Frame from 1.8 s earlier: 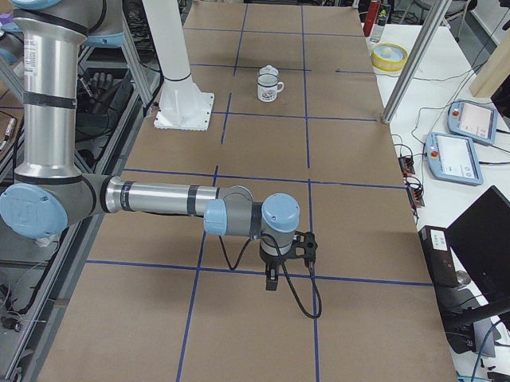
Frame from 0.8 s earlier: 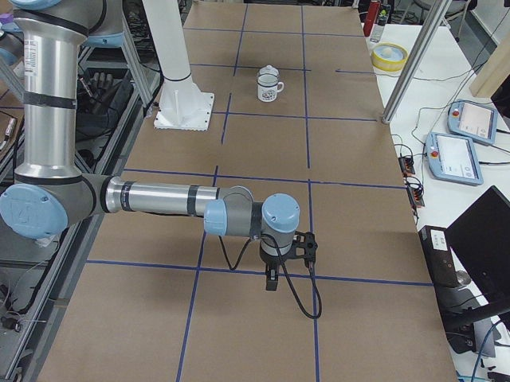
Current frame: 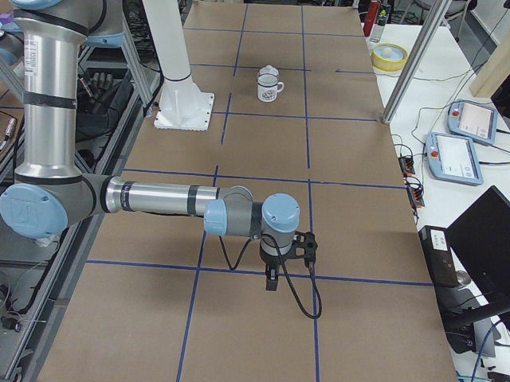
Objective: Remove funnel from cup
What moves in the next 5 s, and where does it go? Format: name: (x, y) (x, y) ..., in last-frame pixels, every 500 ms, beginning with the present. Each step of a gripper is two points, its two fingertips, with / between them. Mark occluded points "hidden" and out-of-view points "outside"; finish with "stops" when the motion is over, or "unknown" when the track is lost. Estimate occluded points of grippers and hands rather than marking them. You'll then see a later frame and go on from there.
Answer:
clear glass funnel: (268, 80) (268, 80) (268, 80) (268, 80) (268, 80) (268, 80) (277, 72) (290, 59) (303, 46) (323, 47) (335, 56)
robot's left gripper: outside/(303, 2) (291, 35)/(296, 38) (281, 63)/(286, 70) (272, 79)/(277, 88) (270, 82)/(273, 89) (270, 85)/(271, 88) (269, 83)/(269, 83) (272, 66)/(272, 67) (300, 41)/(301, 41) (330, 40)/(331, 39) (346, 51)/(346, 51)

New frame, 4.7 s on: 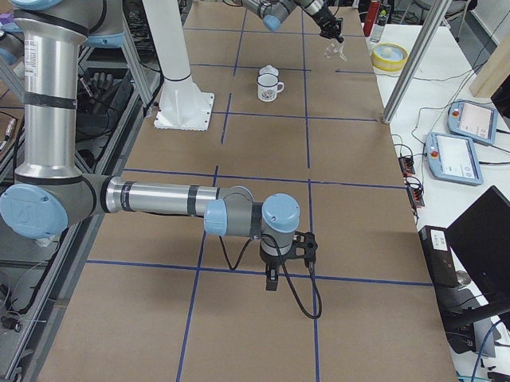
clear glass funnel: (335, 51) (335, 60) (335, 70) (335, 75) stops
robot's left gripper: (340, 45)/(341, 45) (344, 58)/(345, 57) (339, 67)/(339, 67) (336, 69)/(341, 67) (329, 64)/(339, 61) (316, 48)/(323, 50) (291, 31)/(293, 37) (269, 44)/(269, 52) (264, 62)/(264, 70) (264, 66)/(264, 73) (264, 67)/(265, 74)

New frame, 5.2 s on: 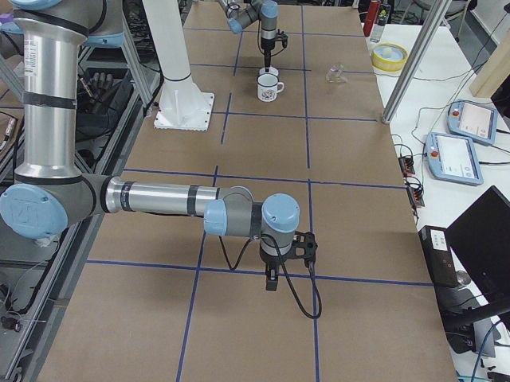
white lid with knob: (269, 72) (269, 72) (269, 72) (269, 72) (269, 72) (269, 72) (269, 72) (269, 72) (270, 69) (272, 61) (277, 48)
robot's left gripper: (264, 67)/(265, 74) (265, 68)/(265, 75) (266, 67)/(267, 74) (268, 66)/(269, 72) (268, 67)/(269, 73) (268, 67)/(269, 73) (268, 67)/(269, 73) (268, 68)/(268, 72) (268, 68)/(268, 71) (273, 55)/(273, 59) (276, 40)/(277, 43)

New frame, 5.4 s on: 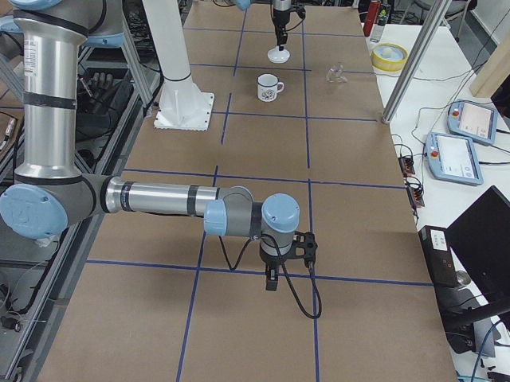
white lid with knob: (278, 55) (274, 63) (271, 71) (268, 76) stops
robot's left gripper: (277, 50)/(279, 54) (273, 67)/(275, 71) (268, 71)/(270, 74) (267, 71)/(269, 75) (267, 71)/(269, 75) (267, 71)/(269, 75) (268, 73)/(270, 77) (269, 73)/(270, 78) (271, 64)/(275, 73) (288, 31)/(288, 39) outside/(292, 5)

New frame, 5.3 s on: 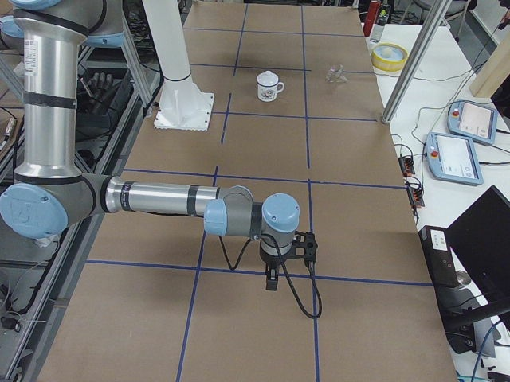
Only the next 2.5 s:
robot's left gripper: outside/(280, 4) outside/(274, 4) outside stops

